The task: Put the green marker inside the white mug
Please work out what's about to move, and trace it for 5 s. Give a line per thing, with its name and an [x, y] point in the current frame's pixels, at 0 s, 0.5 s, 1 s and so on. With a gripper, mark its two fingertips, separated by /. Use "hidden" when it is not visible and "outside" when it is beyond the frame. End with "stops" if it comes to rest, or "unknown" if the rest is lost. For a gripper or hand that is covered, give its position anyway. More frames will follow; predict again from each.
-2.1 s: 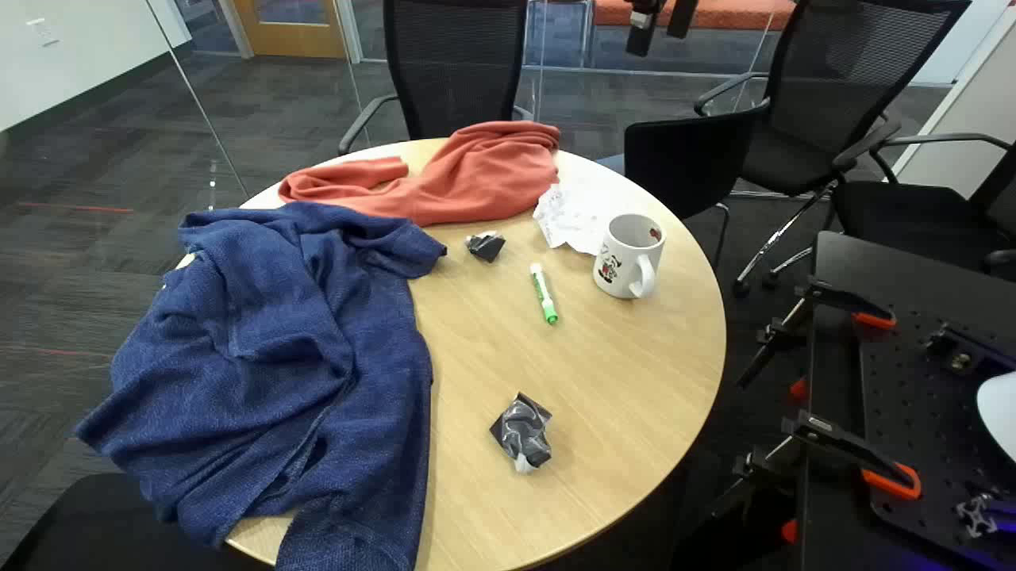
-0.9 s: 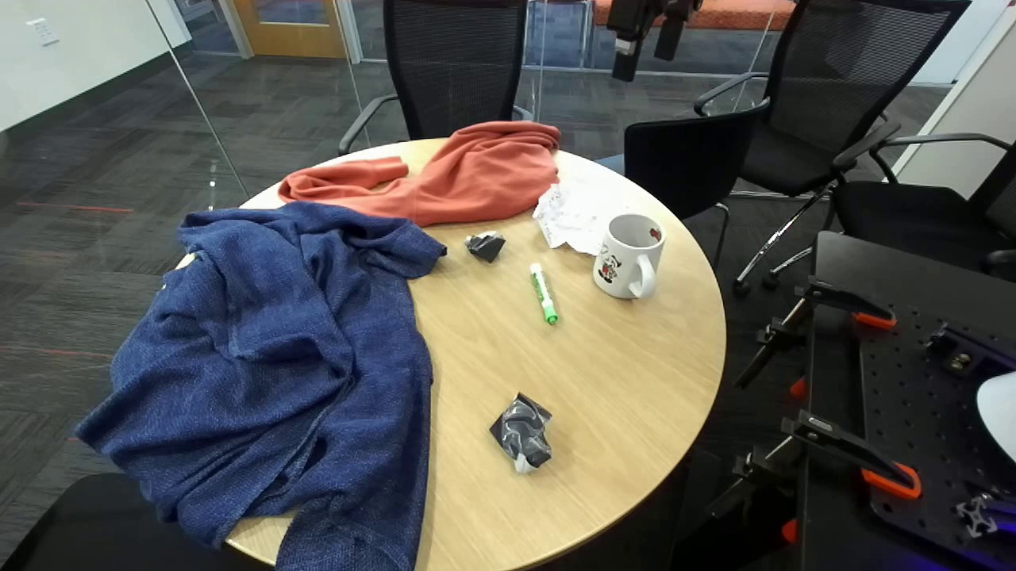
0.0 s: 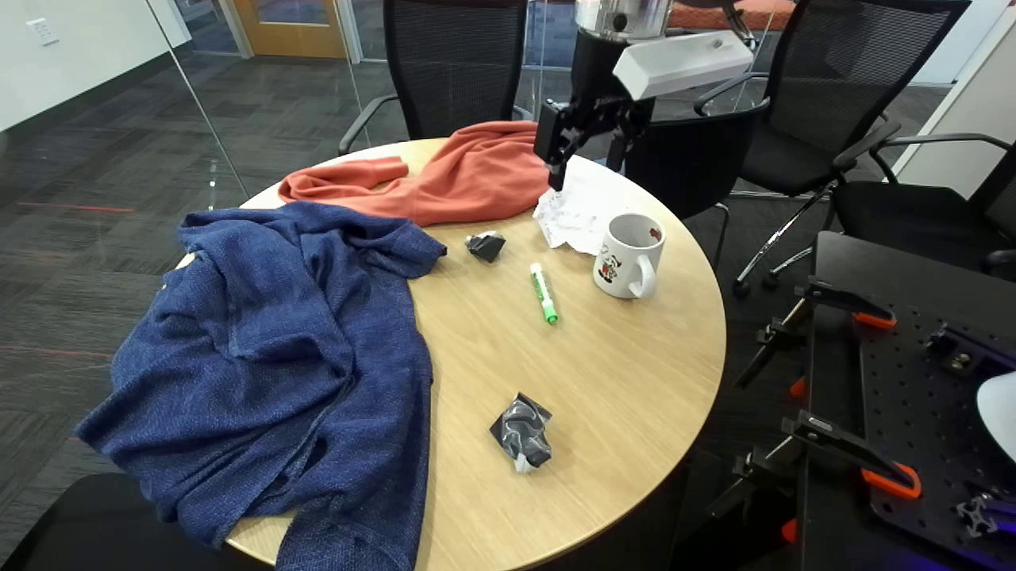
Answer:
green marker: [543, 293] [543, 293] [543, 293] [543, 293] [543, 293] [543, 293] [541, 293] [537, 285] [546, 241] [561, 201] [567, 184]
gripper: [609, 169]/[556, 187] [598, 216]/[545, 234] [596, 219]/[542, 235] [583, 237]/[528, 251] [568, 261]/[515, 271] [562, 273]/[511, 280] [547, 281]/[518, 284] [536, 273]/[525, 274] [543, 226]/[532, 227] [559, 176]/[547, 177] [567, 159]/[554, 160]

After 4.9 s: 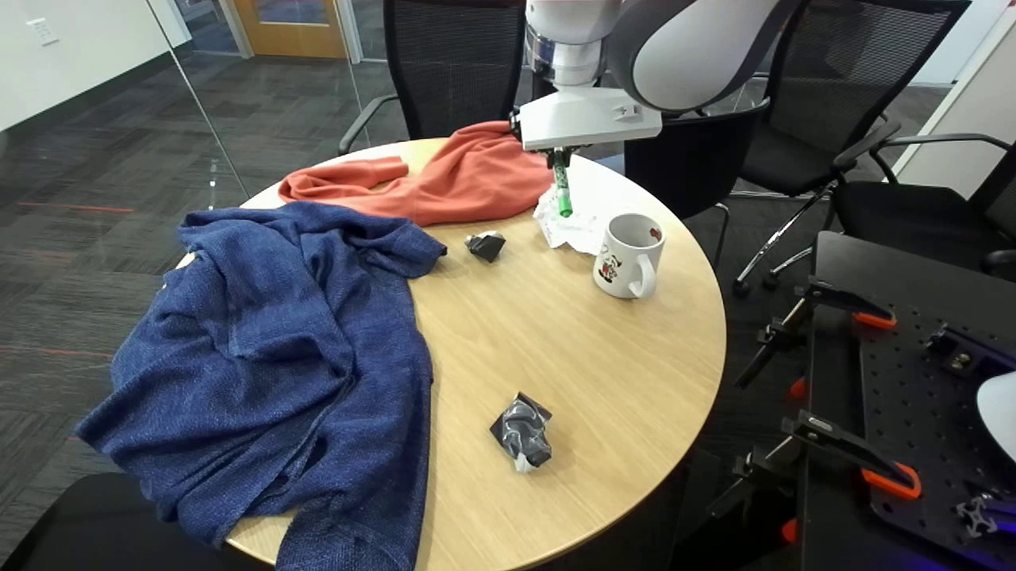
green marker: [562, 186] [580, 178] [592, 158] [604, 136] [617, 139] [631, 142] [636, 175] [638, 200] [635, 218] [631, 235] hidden
gripper: [562, 161]/[549, 162] [582, 153]/[569, 155] [597, 128]/[584, 130] [613, 103]/[600, 103] [639, 96]/[625, 96] [648, 116]/[635, 114] [660, 139]/[647, 136] [662, 158]/[649, 156] [657, 173]/[645, 171] [652, 186]/[640, 184] [647, 199]/[635, 198]

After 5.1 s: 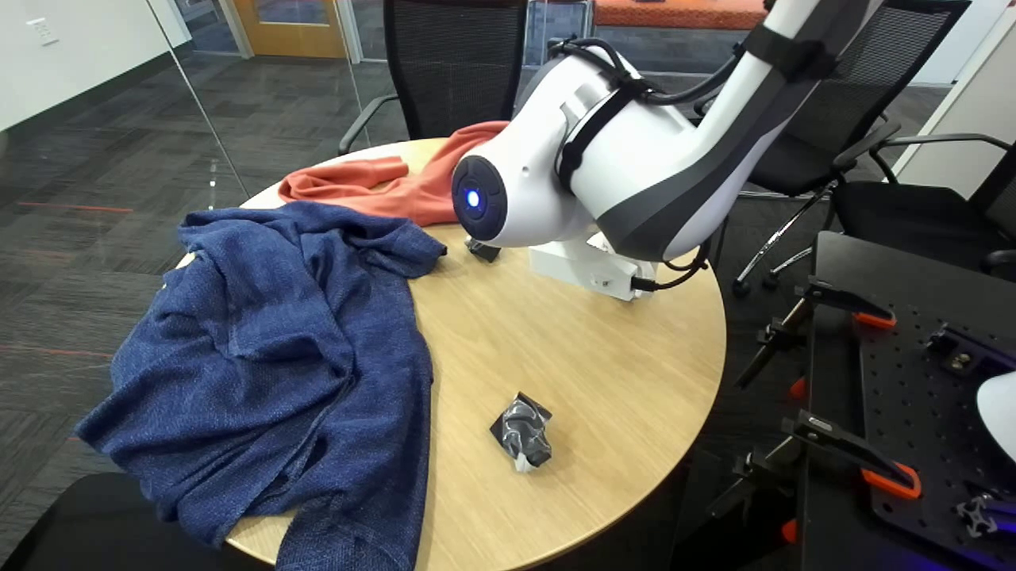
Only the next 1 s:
gripper: [647, 201]/[634, 200] [653, 211]/[626, 208] [665, 192]/[610, 183]

